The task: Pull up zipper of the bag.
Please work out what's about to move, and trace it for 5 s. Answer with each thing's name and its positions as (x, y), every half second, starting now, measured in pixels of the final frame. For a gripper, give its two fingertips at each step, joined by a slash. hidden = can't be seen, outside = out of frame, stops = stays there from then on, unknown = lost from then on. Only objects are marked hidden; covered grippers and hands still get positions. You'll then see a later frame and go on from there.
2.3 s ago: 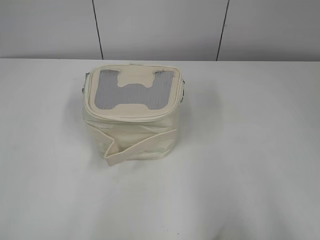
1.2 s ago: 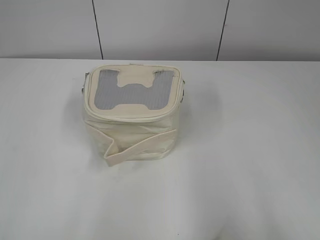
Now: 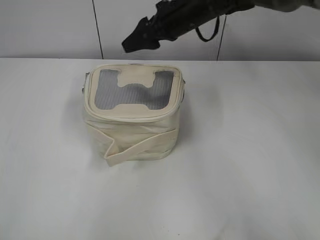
robot's left gripper: outside outside (40, 44)/(48, 43) (49, 84)/(59, 89) (74, 81)/(86, 94) (81, 88)/(92, 99) (95, 96)/(96, 97) (81, 102)/(81, 103) (63, 122)/(63, 122) (56, 97)/(74, 109) (78, 90)/(94, 101)
robot's right gripper: (105, 35)/(120, 30) (96, 61)/(101, 60) (98, 62)/(99, 62) (98, 63)/(99, 62) (98, 63)/(99, 63) (98, 63)/(99, 63) (98, 63)/(100, 63) (100, 62)/(102, 62) stops

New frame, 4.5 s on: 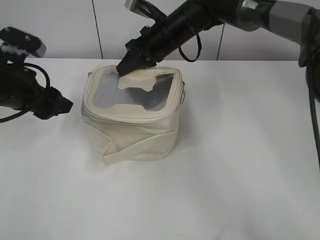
metal ring zipper pull: (89, 82) (90, 81) (92, 79) (96, 78) (97, 77) (94, 79) (90, 82) (87, 84) (84, 87) (83, 89) (82, 89)
robot's left gripper: (55, 98)/(73, 110) (77, 90)/(94, 101) (84, 77)/(99, 87) (90, 78)/(104, 88) (106, 85)/(107, 86) (97, 91)/(97, 91) (90, 98)/(90, 98) (70, 110)/(70, 110) (66, 136)/(66, 136) (55, 115)/(70, 124) (63, 95)/(74, 101)
robot's right gripper: (101, 61)/(102, 62) (102, 63)/(104, 63) (104, 62)/(105, 62) (104, 63)/(106, 63) (107, 62)/(108, 63) (107, 63)/(108, 63) (106, 64)/(107, 64) (102, 64)/(103, 65) (106, 59)/(108, 60) (99, 51)/(110, 53) (100, 54)/(111, 55)

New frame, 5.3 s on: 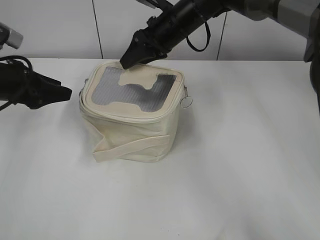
metal ring zipper pull: (82, 89) (82, 89) (82, 89) (83, 89) (83, 90) (79, 94) (73, 100) (77, 98) (90, 81) (85, 86) (85, 86)
robot's left gripper: (66, 89)/(75, 98) (75, 89)/(86, 100) (81, 91)/(92, 101) (92, 94)/(93, 96) (93, 96)/(93, 96) (84, 90)/(84, 90) (73, 109)/(73, 109) (67, 118)/(68, 119) (58, 122)/(58, 122) (47, 88)/(59, 93) (66, 82)/(74, 96)
robot's right gripper: (101, 54)/(112, 55) (100, 54)/(112, 55) (100, 54)/(112, 55) (100, 53)/(112, 54) (90, 54)/(101, 53) (92, 59)/(94, 59) (89, 60)/(91, 60) (90, 62)/(92, 62) (105, 54)/(106, 55) (100, 57)/(102, 57) (100, 57)/(101, 57)

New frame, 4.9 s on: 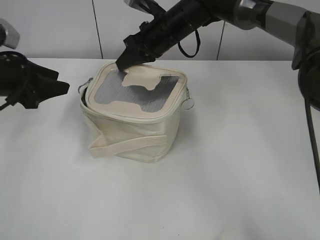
metal ring zipper pull: (85, 86) (85, 86) (85, 86) (86, 85) (84, 68) (76, 88) (75, 108) (71, 110) (77, 110) stops
robot's left gripper: (64, 79)/(73, 91) (79, 93)/(86, 108) (87, 81)/(93, 96) (100, 90)/(100, 91) (87, 65)/(87, 65) (71, 90)/(71, 91) (77, 121)/(77, 121) (67, 125)/(67, 126) (71, 145)/(71, 145) (63, 120)/(77, 132) (78, 104)/(93, 121)
robot's right gripper: (100, 57)/(101, 57) (100, 57)/(101, 57) (100, 57)/(101, 57) (100, 57)/(102, 58) (100, 57)/(101, 57) (98, 57)/(99, 57) (94, 59)/(95, 59) (96, 58)/(97, 58) (98, 57)/(100, 57) stops

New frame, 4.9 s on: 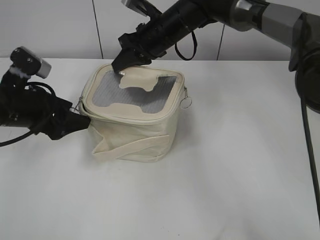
metal ring zipper pull: (76, 109) (77, 107) (68, 98) (71, 110) (109, 130) (113, 130) (110, 130) (109, 130) (109, 130) (126, 128) (134, 127)
robot's left gripper: (78, 108)/(93, 124) (84, 114)/(87, 117) (70, 105)/(70, 106) (75, 128)/(75, 128) (115, 147)/(116, 147) (94, 124)/(106, 137) (76, 51)/(85, 57) (153, 43)/(156, 50) (163, 70)/(166, 77) (163, 78)/(164, 79) (163, 74)/(164, 74)
robot's right gripper: (98, 57)/(100, 58) (99, 57)/(101, 58) (100, 57)/(101, 57) (100, 57)/(101, 57) (100, 57)/(101, 57) (123, 47)/(135, 50) (183, 55)/(192, 58) (198, 113)/(210, 116) (196, 112)/(208, 115) (197, 112)/(208, 115) (196, 105)/(207, 103)

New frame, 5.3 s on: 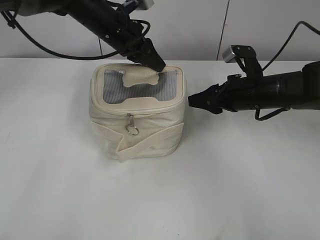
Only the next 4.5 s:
metal ring zipper pull: (132, 127) (133, 127) (133, 127) (133, 127) (133, 127) (132, 126) (123, 120) (124, 123) stops
metal ring zipper pull: (183, 94) (183, 94) (185, 96) (188, 98) (178, 109) (156, 124) (126, 118) (133, 125) stops
robot's left gripper: (163, 74)/(164, 74) (163, 74)/(164, 74) (163, 74)/(164, 74) (163, 73)/(164, 74) (164, 73)/(165, 74) (164, 72)/(165, 73) (165, 71)/(166, 71) (152, 48)/(160, 48) (69, 48)/(80, 51) outside
robot's right gripper: (188, 101)/(198, 99) (182, 98)/(192, 96) (174, 100)/(183, 98) (176, 99)/(177, 99) (192, 124)/(192, 124) (146, 138)/(147, 137) (112, 137)/(115, 137) (181, 136)/(200, 135) (264, 155)/(288, 146) (212, 113)/(226, 84)

